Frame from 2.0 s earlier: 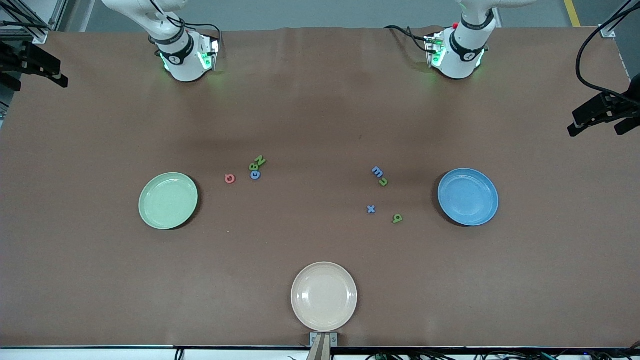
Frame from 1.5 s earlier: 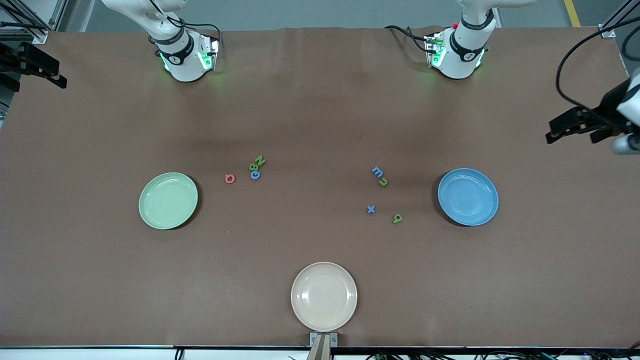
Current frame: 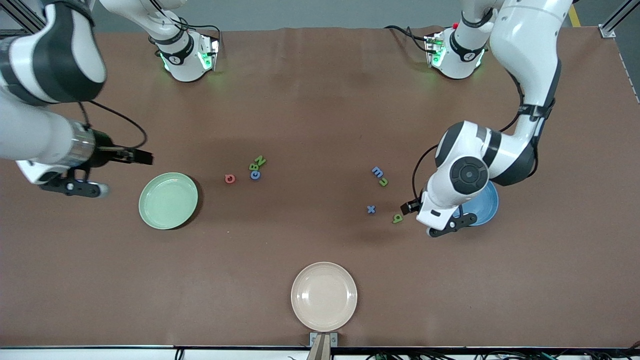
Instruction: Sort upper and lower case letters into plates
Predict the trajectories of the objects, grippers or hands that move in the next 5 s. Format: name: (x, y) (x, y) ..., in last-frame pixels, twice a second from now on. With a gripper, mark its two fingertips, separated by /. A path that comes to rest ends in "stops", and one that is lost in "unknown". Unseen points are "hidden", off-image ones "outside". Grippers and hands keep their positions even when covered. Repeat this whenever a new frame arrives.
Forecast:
robot's left gripper: (409, 210)/(436, 200) (392, 223)/(417, 212) (388, 227)/(411, 217) (388, 226)/(408, 217) (389, 224)/(404, 218) (390, 224)/(402, 219) (392, 224)/(400, 220) (417, 214)/(427, 210) (451, 194)/(462, 193) (463, 189)/(473, 188) (469, 187)/(479, 187)
robot's right gripper: (117, 156)/(150, 160) (168, 167)/(195, 176) (200, 173)/(223, 182) (210, 181)/(231, 190) (222, 178)/(241, 187) (222, 176)/(239, 184) (226, 179)/(235, 183) (213, 181)/(223, 185) (160, 194)/(172, 197) (160, 196)/(171, 198) (159, 193)/(178, 197)

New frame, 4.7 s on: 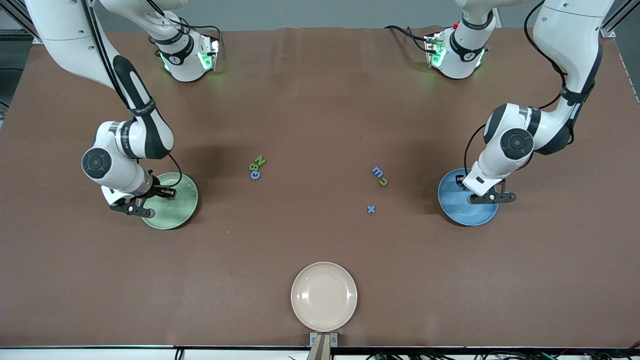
robot's left gripper: (465, 188)/(476, 188) (468, 187)/(479, 187) (453, 190)/(480, 191) (412, 199)/(440, 196) (372, 209)/(398, 204) (358, 210)/(383, 204) (362, 212)/(380, 208) (365, 211)/(376, 209) (368, 213)/(375, 211) (396, 217)/(404, 215) (445, 203)/(453, 202)
robot's right gripper: (162, 195)/(173, 197) (159, 193)/(184, 197) (199, 187)/(225, 190) (230, 176)/(255, 181) (240, 171)/(264, 175) (247, 172)/(268, 176) (251, 177)/(266, 179) (254, 177)/(263, 179) (220, 184)/(229, 186) (173, 194)/(183, 195) (168, 192)/(177, 193)

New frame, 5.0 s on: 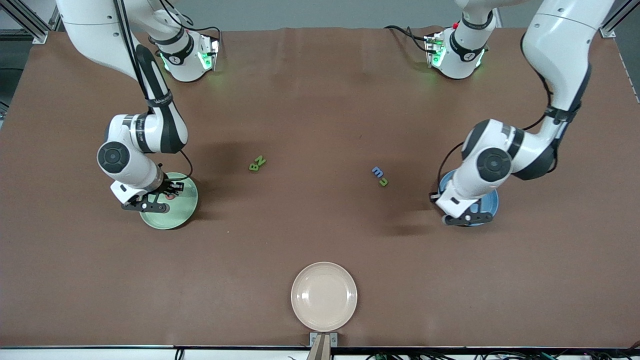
green letter B: (254, 167) (254, 167) (254, 167) (254, 167) (254, 167) (254, 167) (247, 170) (233, 176) hidden hidden hidden
robot's left gripper: (442, 204)/(450, 203) (475, 201)/(483, 201) (472, 206)/(480, 206) (470, 208)/(484, 209) (445, 191)/(474, 191) (400, 188)/(425, 176) (381, 189)/(402, 174) (374, 188)/(394, 173) (374, 191)/(392, 176) (377, 187)/(388, 178) (378, 186)/(385, 180)
robot's right gripper: (167, 193)/(177, 193) (170, 191)/(185, 192) (179, 186)/(205, 190) (226, 171)/(251, 176) (241, 163)/(264, 167) (245, 165)/(264, 169) (252, 167)/(261, 168) (232, 175)/(241, 177) (181, 190)/(191, 190) (165, 202)/(174, 202) (175, 206)/(185, 206)

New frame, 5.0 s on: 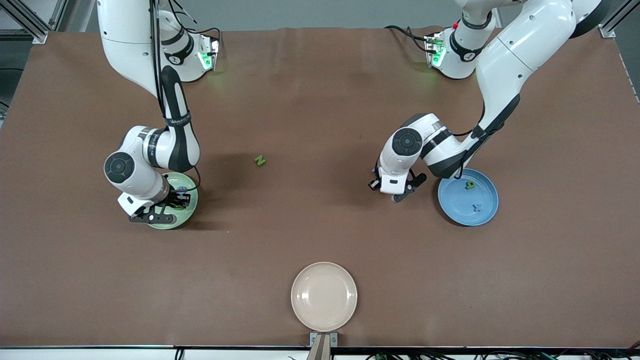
green letter N: (260, 161) (260, 161) hidden hidden hidden (260, 161) (259, 162) (254, 165) (217, 176) (182, 181) (160, 183)
robot's left gripper: (378, 186)/(385, 181) (385, 192)/(390, 187) (419, 198)/(426, 194) (455, 195)/(462, 192) (474, 194)/(481, 192) (479, 197)/(487, 195) (477, 196)/(484, 194) (469, 200)/(490, 195) (439, 195)/(465, 186) (394, 184)/(416, 169) (372, 183)/(392, 168)
robot's right gripper: (174, 206)/(185, 206) (176, 197)/(202, 198) (232, 169)/(255, 178) (249, 155)/(268, 169) (249, 154)/(265, 168) (258, 151)/(270, 162) (261, 155)/(268, 161) (255, 159)/(261, 165) (222, 169)/(230, 173) (166, 179)/(175, 182) (161, 179)/(170, 182)

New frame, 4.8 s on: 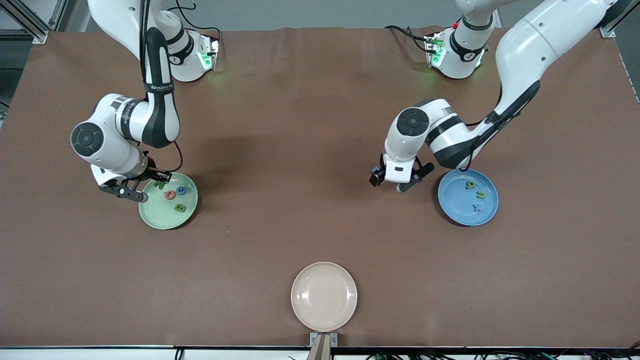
robot's left gripper: (379, 183)/(398, 168) (371, 182)/(389, 168) (373, 179)/(387, 169) (372, 178)/(384, 169) (373, 177)/(383, 170) (374, 177)/(380, 172) (391, 187)/(397, 182) (439, 191)/(446, 187) (461, 187)/(468, 184) (459, 188)/(467, 185) (454, 190)/(465, 186)
robot's right gripper: (159, 178)/(168, 181) (161, 179)/(169, 182) (163, 179)/(171, 181) (158, 177)/(172, 182) (150, 184)/(175, 190) (130, 198)/(158, 201) (98, 196)/(130, 199) (90, 193)/(121, 197) (81, 190)/(114, 192) (69, 168)/(104, 169) (60, 157)/(96, 158)

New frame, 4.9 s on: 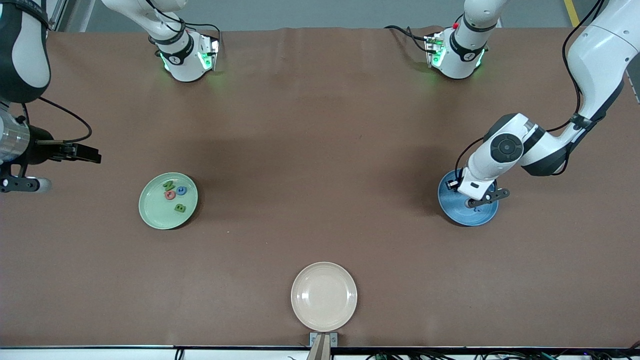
robot's left gripper: (455, 189)/(463, 186) (452, 199)/(475, 190) (466, 211)/(491, 200) (470, 212)/(496, 202) (468, 207)/(495, 199) (460, 198)/(487, 194) (466, 195)/(493, 192) (475, 199)/(504, 196) (534, 168)/(569, 167) (551, 154)/(591, 152) (564, 147)/(606, 146)
robot's right gripper: (63, 158)/(99, 159) (54, 154)/(90, 154) (47, 153)/(85, 154) (27, 148)/(68, 149) (31, 144)/(71, 145) (38, 141)/(78, 142) (34, 121)/(75, 121) (26, 111)/(68, 111) (23, 106)/(65, 106) (27, 101)/(68, 100) (22, 97)/(64, 96)

